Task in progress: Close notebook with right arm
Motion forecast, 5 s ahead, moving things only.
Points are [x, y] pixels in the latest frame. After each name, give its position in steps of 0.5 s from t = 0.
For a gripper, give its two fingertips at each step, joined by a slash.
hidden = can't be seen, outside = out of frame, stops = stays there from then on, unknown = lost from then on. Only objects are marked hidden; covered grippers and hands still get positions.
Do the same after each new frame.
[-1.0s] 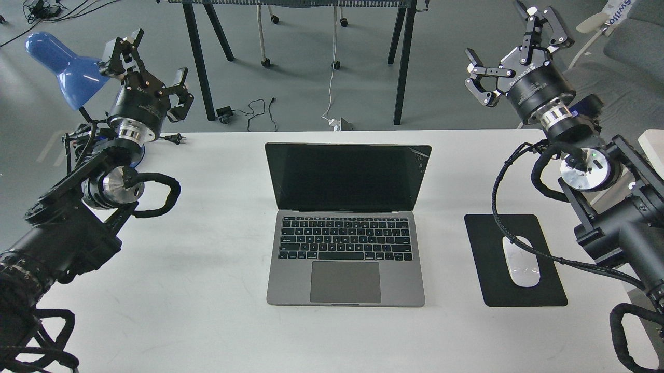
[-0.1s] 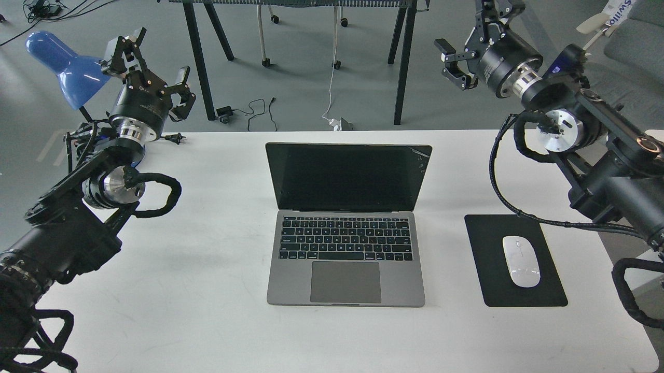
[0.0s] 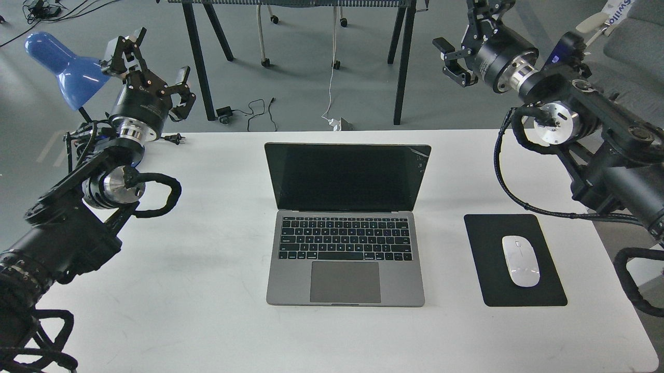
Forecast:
grey laptop: [347, 225] [347, 225] [347, 225] [347, 225] [347, 225] [347, 229] [347, 239] [346, 255] stops
robot's right gripper: outside/[436, 37] [405, 19]/[410, 64] [383, 54]/[396, 92] [372, 79]/[389, 113] [358, 91]/[377, 125] [346, 103]/[366, 136] [323, 133]/[347, 164] [306, 187]/[333, 213] [319, 231]/[349, 251] [335, 257]/[365, 278] [324, 212]/[350, 237]

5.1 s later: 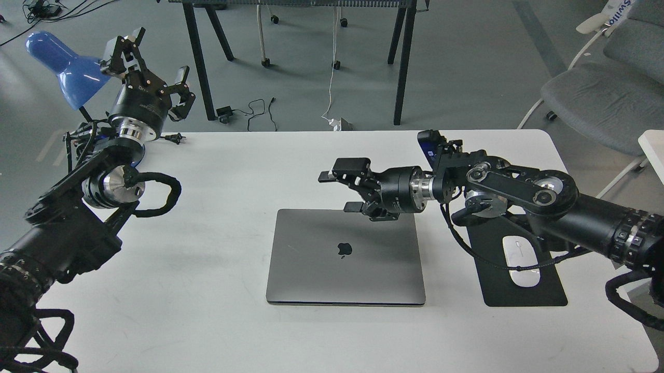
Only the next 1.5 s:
robot's right gripper: [321, 178]/[344, 207] [409, 4]/[398, 56] outside/[467, 12] outside/[452, 33]

